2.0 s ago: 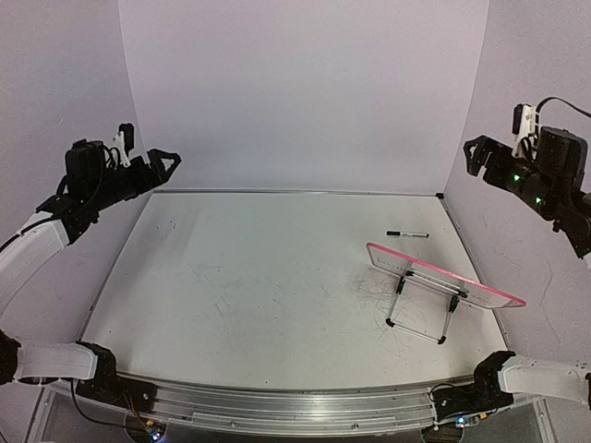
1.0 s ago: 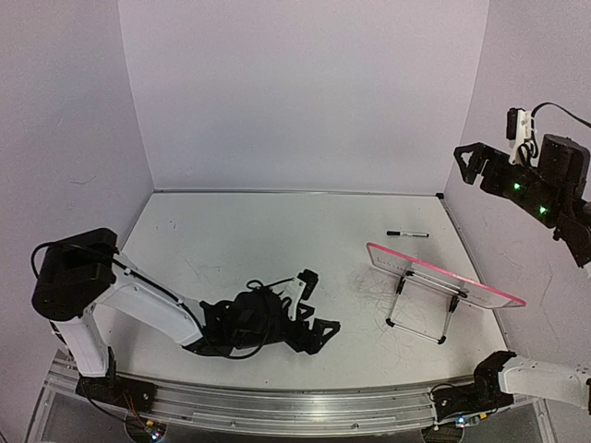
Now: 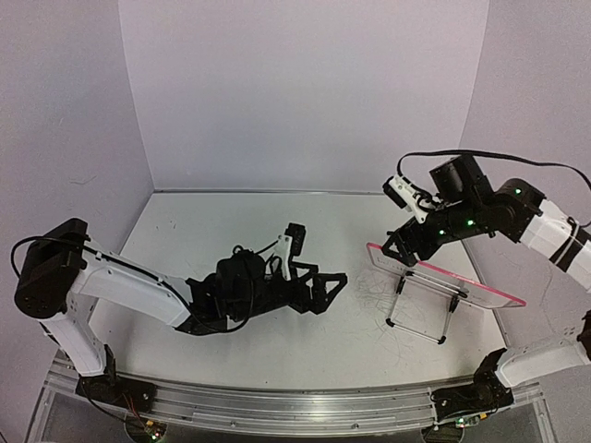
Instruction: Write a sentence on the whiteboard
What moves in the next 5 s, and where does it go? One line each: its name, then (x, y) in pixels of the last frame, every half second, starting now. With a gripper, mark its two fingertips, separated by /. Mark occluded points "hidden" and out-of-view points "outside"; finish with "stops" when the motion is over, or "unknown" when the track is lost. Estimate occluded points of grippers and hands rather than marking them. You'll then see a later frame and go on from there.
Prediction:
pink-framed whiteboard on stand: (440, 281) (440, 281) (441, 280) (438, 281) (444, 280) (449, 276) (439, 272) (425, 274) (428, 275) stops
left gripper: (346, 281)/(344, 275) (332, 269)/(330, 264) (327, 261)/(324, 255) (321, 259)/(319, 254) (316, 261)/(313, 255) (323, 269)/(320, 263) (326, 269)/(323, 264) (325, 268)/(322, 263) (336, 260)/(333, 255) (341, 265)/(339, 260) (348, 275)/(345, 270)
right gripper: (383, 251)/(393, 240) (391, 264)/(401, 251) (391, 258)/(396, 250) (386, 251)/(392, 245) (395, 236)/(402, 231) (421, 214)/(428, 211) (414, 211)/(421, 210) (391, 199)/(397, 199) (395, 198)/(402, 200) (403, 192)/(424, 199) (405, 218)/(438, 217)

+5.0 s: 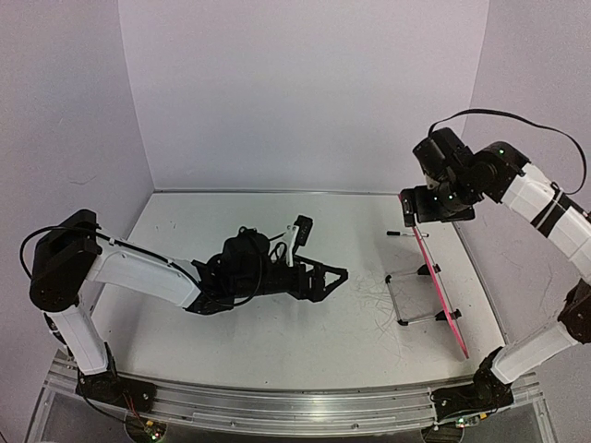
pink-framed whiteboard on stand: (430, 275) (434, 275) (435, 274) (429, 270) (422, 266) stops
left gripper: (348, 276)/(345, 270) (352, 275)/(350, 270) (354, 272)/(351, 268) (347, 269)/(344, 265) (340, 268)/(338, 263) (341, 267)/(338, 262) (343, 256)/(341, 251) (339, 236)/(336, 230) (352, 219)/(349, 212) (395, 227)/(390, 220) (422, 247)/(412, 238)
right gripper: (405, 220)/(439, 218) (412, 240)/(437, 237) (420, 239)/(433, 237) (416, 228)/(425, 228) (404, 212)/(413, 214) (388, 186)/(422, 200) (452, 175)/(479, 193) (448, 243)/(465, 259) (443, 266)/(452, 276) (442, 271)/(447, 279) (441, 271)/(444, 278)

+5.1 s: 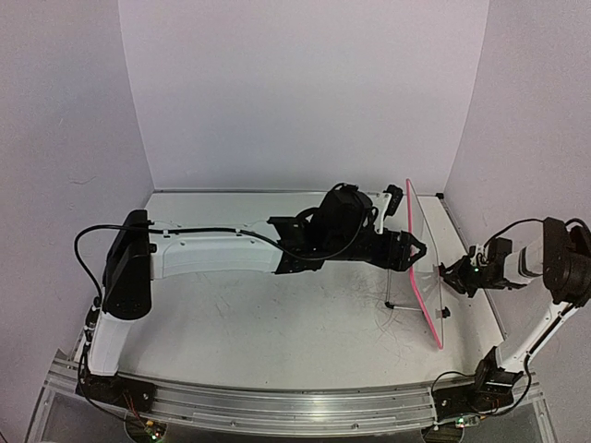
pink-framed whiteboard on stand: (424, 266) (415, 263) (387, 262) (346, 264) (322, 265) (322, 265) (322, 265) (317, 266) (302, 267) (290, 265) (289, 264)
left gripper: (426, 250)/(415, 240) (418, 246)/(408, 237) (388, 242)/(380, 234) (338, 241)/(334, 235) (306, 242)/(303, 236) (302, 241)/(300, 235) (299, 234)/(297, 228) (293, 227)/(291, 222) (285, 221)/(283, 216) (278, 217)/(277, 211) (275, 212)/(276, 207)
right gripper: (440, 271)/(444, 278) (430, 269)/(434, 275) (400, 268)/(404, 274) (366, 272)/(371, 279) (350, 267)/(360, 276) (368, 249)/(377, 260) (364, 289)/(378, 295) (357, 306)/(367, 309) (334, 313)/(344, 318) (321, 301)/(335, 311) (349, 267)/(361, 278)

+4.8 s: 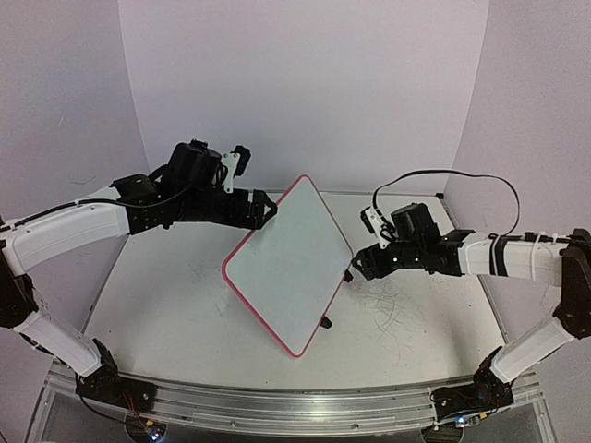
pink-framed whiteboard on stand: (290, 265) (288, 264) (285, 263) (279, 263) (280, 264) (278, 262) (278, 260) (288, 251) (297, 242) stops
left gripper: (275, 211)/(276, 206) (275, 213)/(276, 207) (272, 213)/(273, 207) (267, 211)/(268, 206) (266, 210)/(267, 205) (261, 202)/(262, 198) (257, 199)/(258, 194) (243, 202)/(244, 197) (231, 211)/(230, 205) (232, 219)/(231, 214) (228, 217)/(227, 213)
right gripper: (353, 263)/(366, 276) (345, 272)/(356, 281) (340, 279)/(349, 285) (339, 286)/(350, 294) (323, 313)/(338, 321) (312, 322)/(324, 330) (307, 322)/(316, 330) (306, 315)/(313, 322) (303, 306)/(309, 312) (299, 309)/(310, 318) (336, 289)/(347, 297)

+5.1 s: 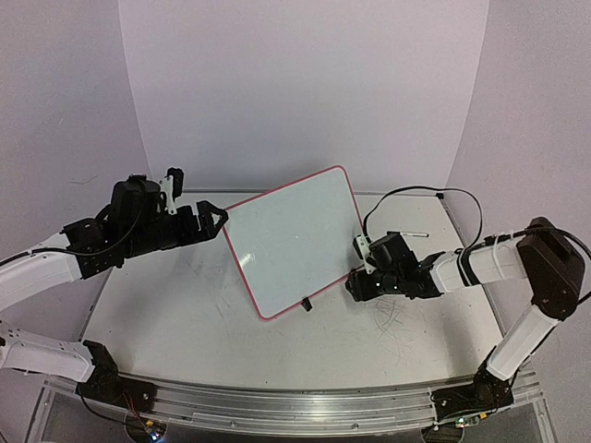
dark marker cap: (393, 234) (393, 234) (393, 234) (393, 234) (393, 234) (393, 234) (393, 234) (393, 234) (393, 234) (394, 235) (402, 246)
left gripper: (227, 217)/(226, 212) (231, 219)/(230, 215) (236, 221)/(235, 217) (227, 215)/(226, 209) (227, 214)/(226, 208) (226, 208)/(225, 203) (223, 199)/(222, 193) (222, 197)/(221, 192) (221, 197)/(220, 191) (216, 192)/(215, 186) (213, 188)/(212, 183)
right gripper: (346, 283)/(356, 291) (346, 280)/(356, 282) (346, 278)/(355, 281) (340, 292)/(348, 294) (342, 298)/(351, 300) (391, 262)/(407, 270) (403, 212)/(431, 236) (396, 208)/(425, 232) (396, 220)/(419, 238) (401, 228)/(414, 238) (409, 236)/(416, 242)

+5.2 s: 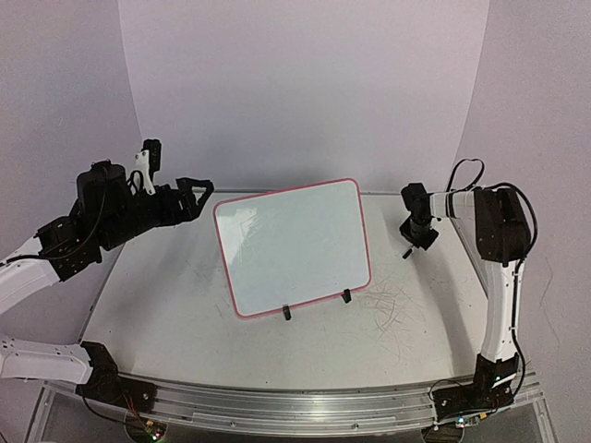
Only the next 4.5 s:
white marker pen: (416, 243) (422, 249) (403, 197) (370, 187) (347, 183) (336, 189) (321, 207) (316, 236) (315, 251) (363, 217)
dark marker cap: (407, 254) (419, 265) (404, 228) (368, 222) (344, 220) (330, 224) (306, 237) (294, 257) (291, 271) (287, 271)
left gripper: (212, 187)/(211, 182) (231, 178)/(229, 173) (330, 215)/(328, 209) (356, 228)/(352, 221) (356, 228)/(351, 221) (343, 229)/(340, 225) (315, 243)/(313, 238) (303, 264)/(301, 260) (299, 278)/(297, 273) (294, 278)/(292, 274)
right gripper: (413, 240)/(419, 245) (418, 246)/(425, 248) (401, 196)/(404, 191) (369, 185)/(373, 180) (346, 182)/(349, 178) (341, 196)/(345, 190) (343, 225)/(347, 219) (336, 223)/(339, 218) (320, 246)/(321, 241) (370, 214)/(372, 210)

